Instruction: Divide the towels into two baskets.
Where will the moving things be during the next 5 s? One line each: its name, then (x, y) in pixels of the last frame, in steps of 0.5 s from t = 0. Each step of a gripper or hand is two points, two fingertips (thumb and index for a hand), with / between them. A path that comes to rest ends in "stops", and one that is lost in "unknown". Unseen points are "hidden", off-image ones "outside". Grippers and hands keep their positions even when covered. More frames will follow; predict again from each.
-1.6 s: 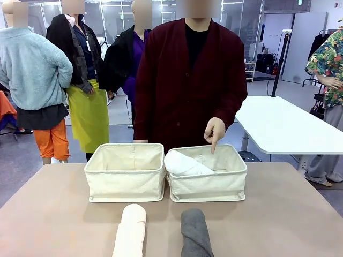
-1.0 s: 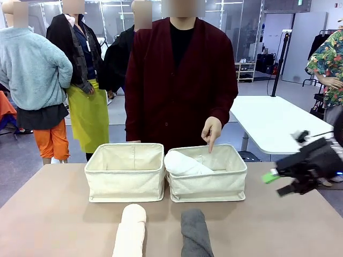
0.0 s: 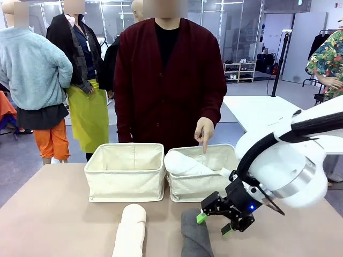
rolled dark gray towel: (196, 238) (196, 238) (196, 238) (194, 238) (202, 235) (217, 231) (241, 232) (256, 232) (243, 198) (225, 160) (216, 152)
robot's right gripper: (222, 233)/(200, 220) (212, 243)/(190, 229) (205, 251)/(187, 241) (197, 247)/(188, 243) (198, 240)/(188, 236) (223, 231)/(213, 233) (251, 230)/(251, 241) (251, 227)/(252, 240) (239, 196)/(240, 207) (216, 143)/(218, 152) (206, 142)/(208, 149)

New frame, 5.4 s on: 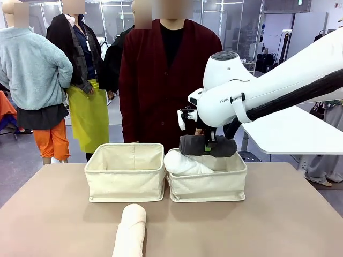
rolled dark gray towel: (208, 146) (209, 152) (210, 157) (211, 160) stops
hand on the left: outside outside outside outside outside outside outside outside outside (146, 150)/(141, 157) (145, 140)/(140, 146)
robot's right gripper: (206, 142)/(207, 149) (206, 139)/(208, 154) (206, 135)/(209, 152) (206, 135)/(209, 151) (206, 135)/(209, 152) (206, 135)/(209, 152) (209, 131)/(211, 148) (254, 139)/(253, 157) (309, 148)/(306, 159) outside outside

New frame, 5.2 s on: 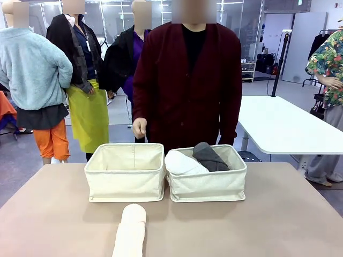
rolled pale peach towel: (130, 237) (130, 237) (130, 237) (130, 237) (130, 237) (130, 237) (130, 237) (130, 237) (130, 237) (131, 237) (119, 236)
hand on the left: (144, 133)/(139, 138) (129, 126)/(124, 138) (126, 134)/(121, 147) (123, 134)/(119, 147) (119, 135)/(116, 148) (114, 137)/(113, 150) (115, 141)/(114, 154) (115, 140)/(114, 154) (116, 140)/(113, 153) (116, 139)/(114, 152) (119, 139)/(116, 152)
robot's left gripper: outside outside outside outside (32, 201)/(16, 216) (79, 208)/(58, 218) (113, 220)/(89, 228) (131, 229)/(108, 237) (137, 231)/(115, 238) (141, 240)/(125, 244) (136, 241)/(132, 242)

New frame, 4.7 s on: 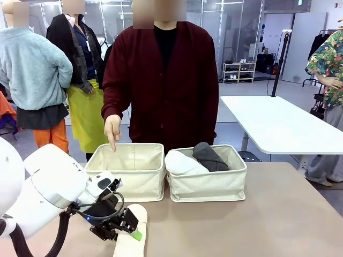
rolled pale peach towel: (131, 237) (111, 236) (92, 236) (64, 228) (64, 229) (68, 183) (95, 150) (111, 141) (114, 143) (115, 150) (119, 157)
hand on the left: (117, 139)/(114, 152) (120, 139)/(117, 152) (123, 139)/(119, 153) (122, 139)/(119, 153) (122, 138)/(118, 152) (122, 138)/(119, 152) (123, 137)/(119, 151) (122, 137)/(119, 150) (124, 137)/(121, 150) (129, 141)/(126, 152) outside
robot's left gripper: (140, 241)/(129, 244) (137, 238)/(132, 239) (101, 240)/(95, 238) (70, 235)/(68, 224) (69, 238)/(68, 227) (70, 190)/(72, 180) (100, 147)/(103, 138) (113, 142)/(116, 135) (115, 145)/(117, 139) (113, 151)/(117, 145) (119, 160)/(124, 152)

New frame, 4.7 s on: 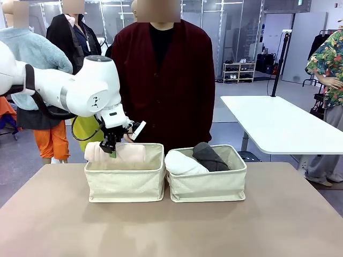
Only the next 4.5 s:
rolled pale peach towel: (115, 153) (122, 160) (129, 167) stops
robot's left gripper: (114, 155)/(118, 148) (120, 162)/(128, 149) (120, 161)/(129, 146) (120, 160)/(129, 146) (121, 161)/(130, 146) (120, 157)/(128, 143) (91, 149)/(102, 139) (17, 163)/(31, 160) outside outside

